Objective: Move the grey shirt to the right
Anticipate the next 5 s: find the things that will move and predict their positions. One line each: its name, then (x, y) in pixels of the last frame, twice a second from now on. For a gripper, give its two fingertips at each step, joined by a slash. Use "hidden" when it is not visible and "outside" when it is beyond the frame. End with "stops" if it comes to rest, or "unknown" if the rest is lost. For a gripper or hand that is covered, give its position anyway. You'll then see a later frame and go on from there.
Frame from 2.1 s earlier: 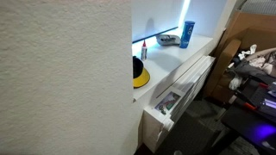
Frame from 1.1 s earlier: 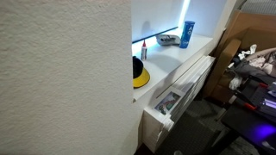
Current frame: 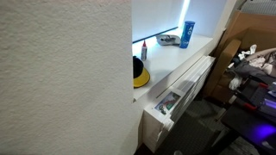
robot gripper: outside outside outside outside outside outside (138, 20)/(130, 22) (132, 26)/(123, 29) (124, 32)/(114, 35) (122, 42)/(112, 45) (122, 51)/(112, 54)

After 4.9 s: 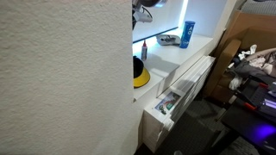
grey shirt: hidden hidden hidden hidden hidden hidden hidden hidden hidden (144, 15) (153, 14)
robot gripper: (122, 47)/(112, 51) (122, 60)/(112, 63) (120, 65)/(110, 68) (117, 73)/(110, 75) (114, 74)/(111, 75) (112, 67)/(110, 68) (112, 51)/(110, 52) (113, 27)/(111, 27) outside outside outside

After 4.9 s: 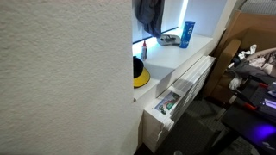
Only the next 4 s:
grey shirt: (150, 14) (174, 16) (193, 19) (196, 21) (193, 22) (183, 24) (181, 25) (183, 25) (183, 25)

